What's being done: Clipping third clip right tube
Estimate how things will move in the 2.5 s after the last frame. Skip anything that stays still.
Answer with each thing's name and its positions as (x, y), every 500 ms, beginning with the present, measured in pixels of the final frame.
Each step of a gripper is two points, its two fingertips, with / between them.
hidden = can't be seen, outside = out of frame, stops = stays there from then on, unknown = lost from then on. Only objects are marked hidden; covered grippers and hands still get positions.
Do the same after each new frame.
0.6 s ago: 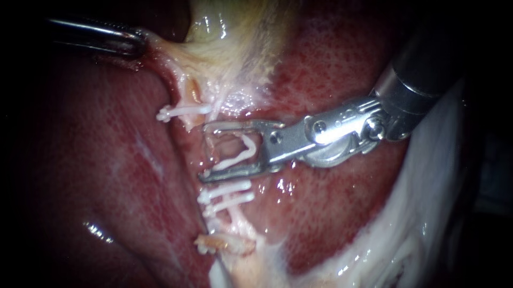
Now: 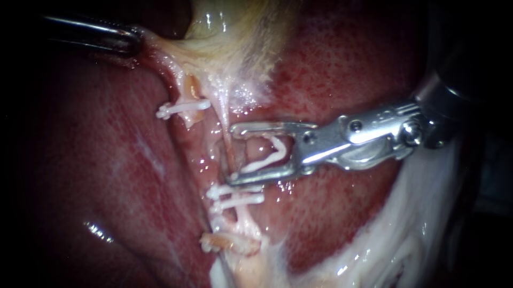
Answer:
white surgical clip: (261, 153) (268, 154) (232, 154) (237, 142) (233, 142) (230, 142)
thin pink tissue tube: (231, 156) (232, 156) (233, 156) (241, 155) stops
right gripper: (231, 129)/(227, 181) (239, 134)/(239, 178) (200, 138)/(202, 176) (202, 126)/(203, 162) (197, 133)/(200, 156) (196, 140)/(197, 150)

